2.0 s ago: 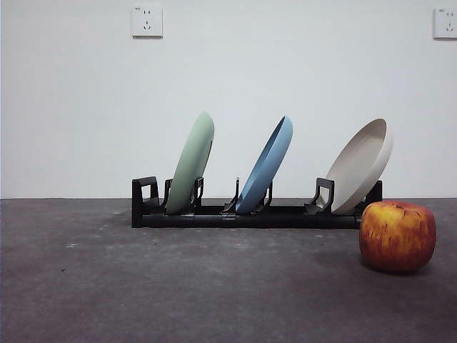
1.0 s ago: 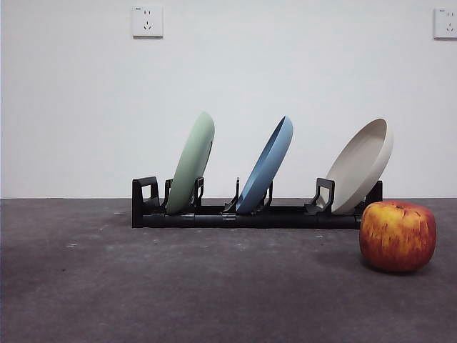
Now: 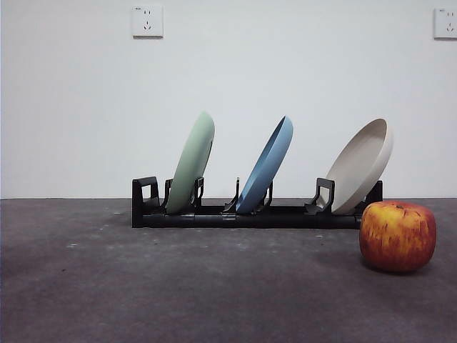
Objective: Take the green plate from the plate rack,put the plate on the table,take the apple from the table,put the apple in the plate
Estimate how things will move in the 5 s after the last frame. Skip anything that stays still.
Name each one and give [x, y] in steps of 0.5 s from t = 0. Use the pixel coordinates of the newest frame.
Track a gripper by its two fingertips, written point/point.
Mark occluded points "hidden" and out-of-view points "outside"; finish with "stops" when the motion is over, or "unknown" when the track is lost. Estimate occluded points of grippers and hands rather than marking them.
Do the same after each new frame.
green plate: [191, 163] [191, 163] [191, 163] [191, 163] [191, 163] [191, 163] [191, 162] [191, 144] [181, 77] [153, 27] [160, 39]
left gripper: outside [39, 31]/[70, 0] [96, 46]/[130, 10] [162, 87]/[202, 62] [183, 127]/[221, 113] [195, 137]/[226, 128] [208, 131]/[216, 130] [205, 113]/[212, 113] [198, 51]/[204, 51] outside [183, 6]/[188, 9]

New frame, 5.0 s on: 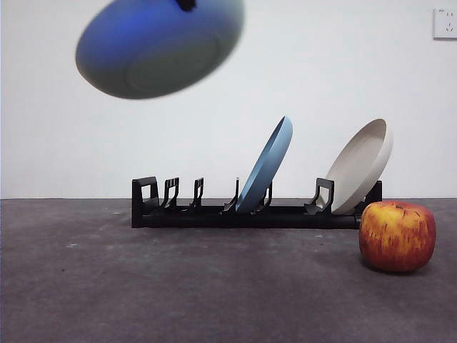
green plate: [160, 39] [188, 149] [213, 250] [222, 258] stops
red and yellow apple: [398, 237] [398, 237] [398, 237] [398, 237] [398, 237] [398, 237] [398, 237] [371, 212] [315, 161] [250, 214] [239, 229]
left gripper: [183, 6]/[188, 9] [209, 143]/[214, 148] [232, 266]/[239, 277] [241, 245]/[261, 297] [239, 27]/[291, 14] outside outside outside outside outside outside
right gripper: outside outside outside outside outside [394, 140]/[446, 148] [365, 218]/[432, 220] [339, 209]/[405, 207] [285, 153]/[347, 157] [221, 211]/[283, 207] [210, 229]/[272, 223]

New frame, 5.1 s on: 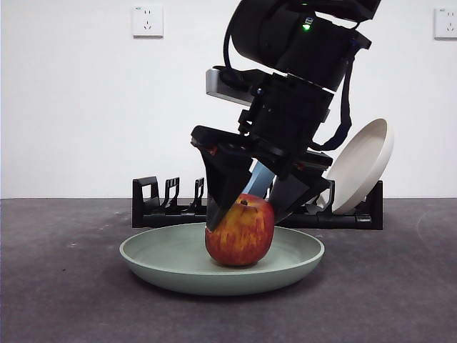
right gripper: [210, 230]/[271, 224] [238, 115]/[310, 136] [378, 0]/[444, 51] outside outside outside outside outside outside outside outside

